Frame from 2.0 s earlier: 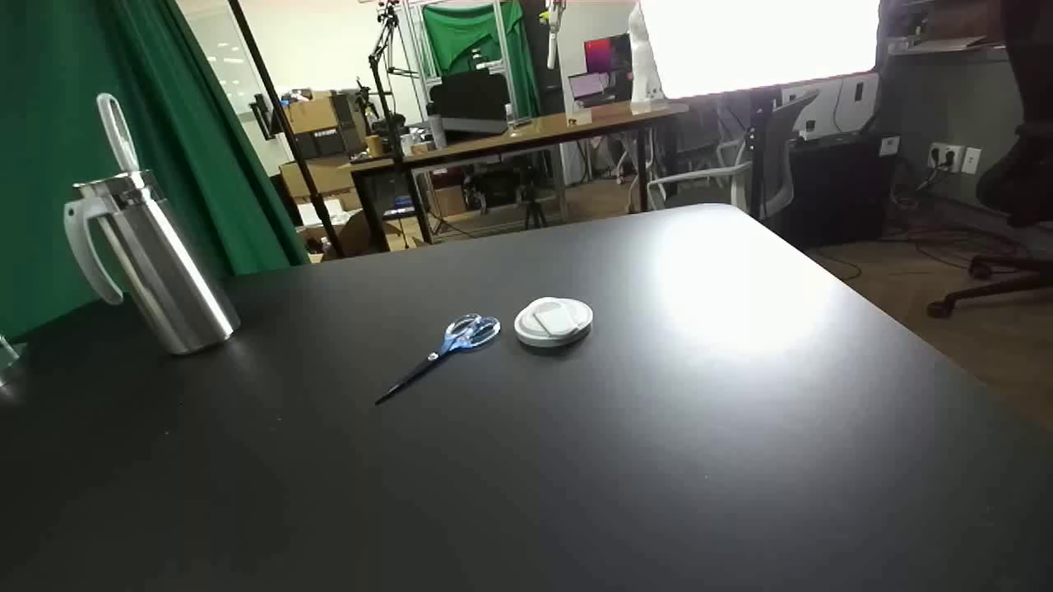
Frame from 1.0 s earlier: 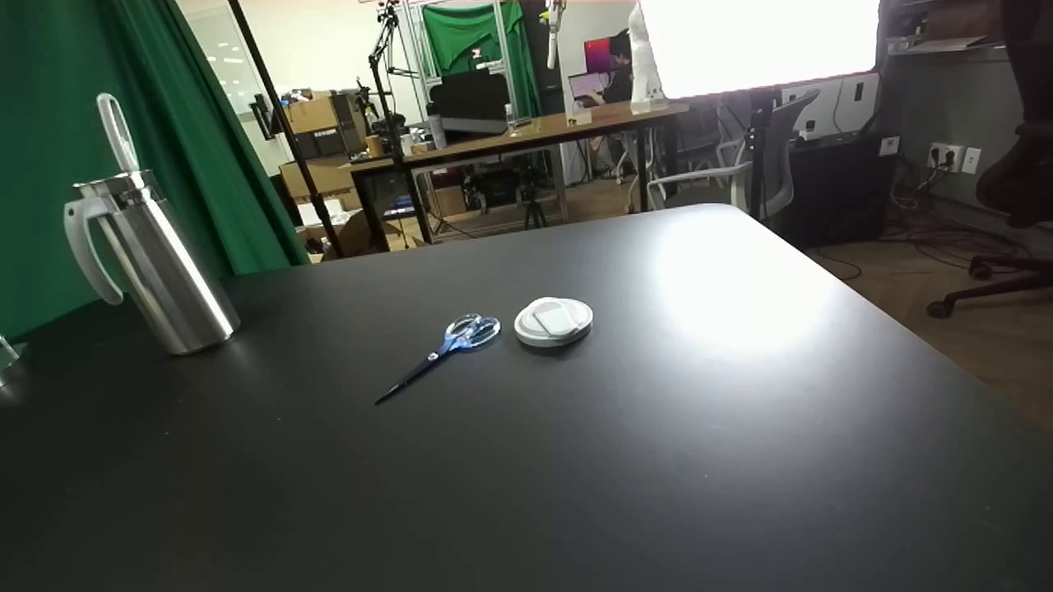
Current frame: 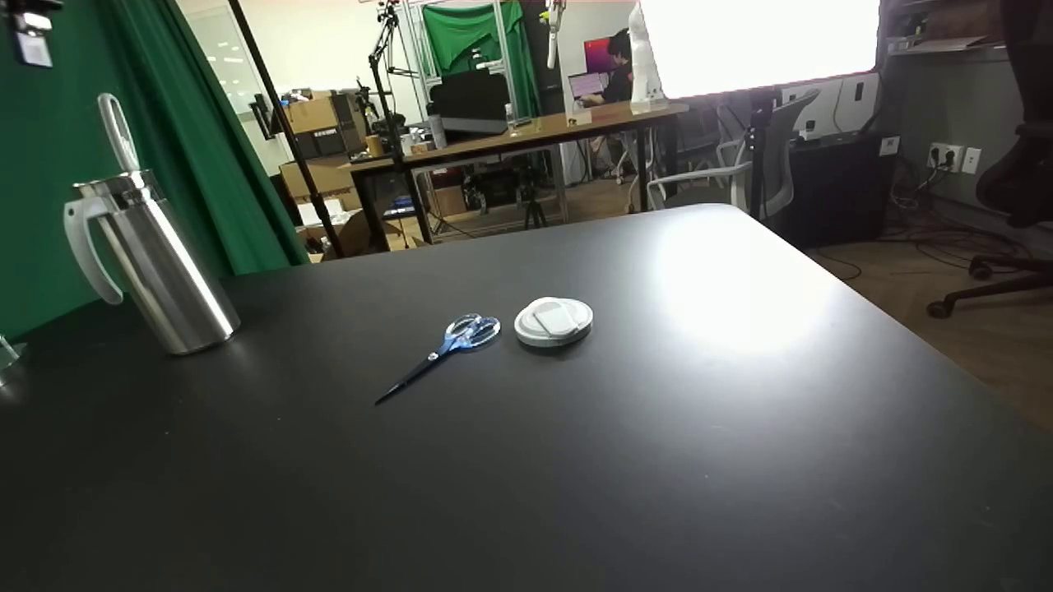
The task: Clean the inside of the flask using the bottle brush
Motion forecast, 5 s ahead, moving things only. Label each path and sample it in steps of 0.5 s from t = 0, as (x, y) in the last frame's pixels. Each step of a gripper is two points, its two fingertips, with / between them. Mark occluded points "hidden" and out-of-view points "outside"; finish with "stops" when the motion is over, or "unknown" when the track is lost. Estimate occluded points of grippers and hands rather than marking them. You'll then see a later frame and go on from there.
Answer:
stainless steel flask: (160, 263) (160, 263) (160, 263) (160, 263) (159, 264) (158, 264) (160, 263) (159, 262) (142, 269) (117, 280) (92, 291)
white-handled bottle brush: (150, 217) (150, 217) (151, 217) (154, 217) (145, 195) (112, 141) (68, 81) (74, 108) (76, 144) (66, 171) (57, 197)
black robot gripper: (0, 72)/(38, 64) (38, 103)/(116, 98) (77, 124)/(138, 122) (101, 126)/(132, 125) (96, 100)/(118, 100) outside outside outside outside outside (2, 89)/(23, 85)

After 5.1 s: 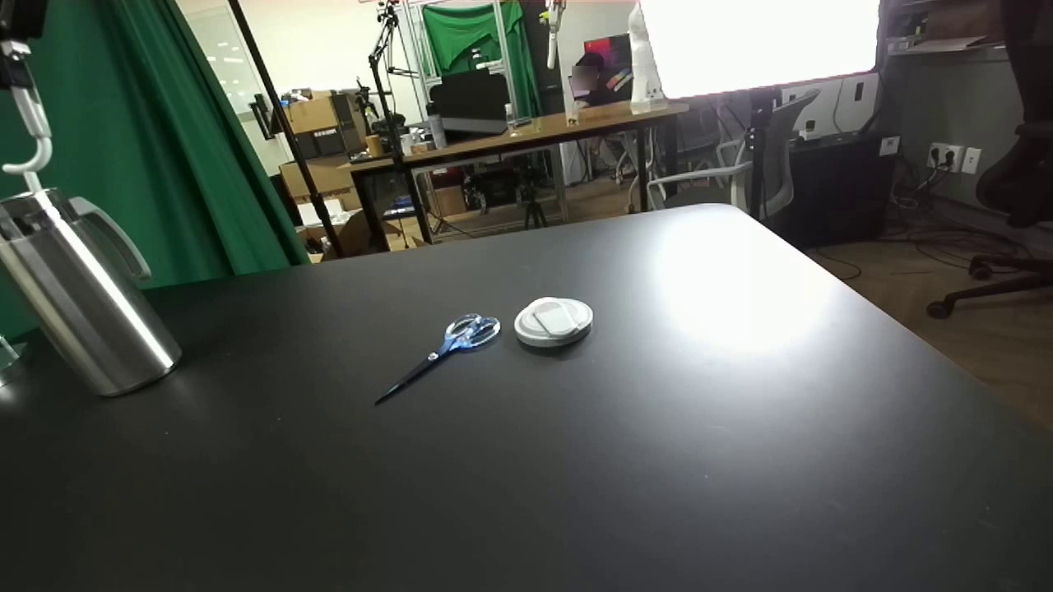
stainless steel flask: (86, 294) (72, 297) (59, 300) (45, 303) (26, 310) (17, 314) (5, 322) (0, 325) (17, 311) stops

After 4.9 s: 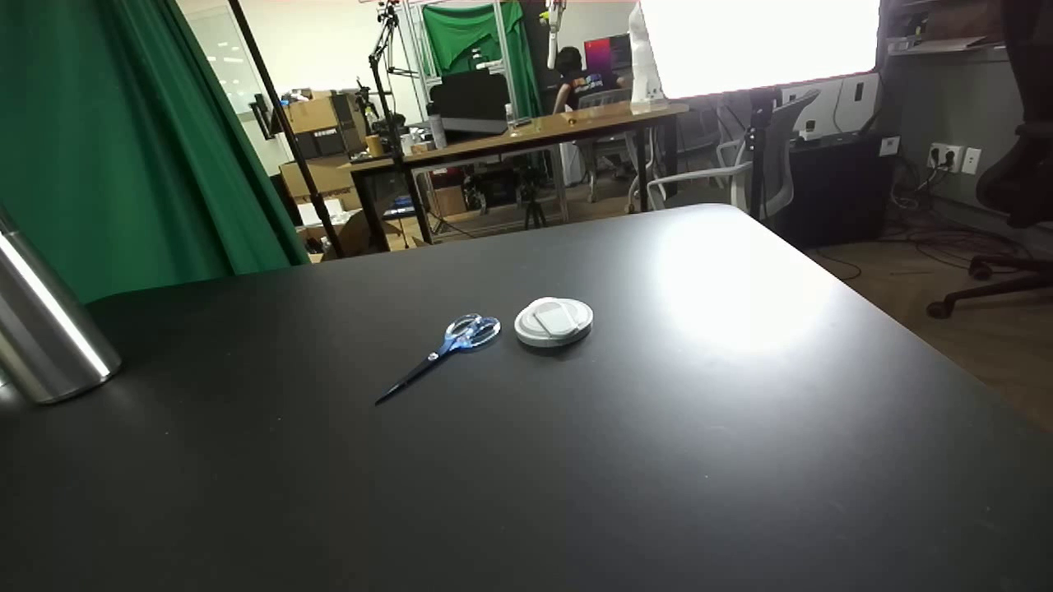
stainless steel flask: (20, 304) (20, 304) (21, 304) (23, 304) (7, 320) (0, 331) (1, 329) stops

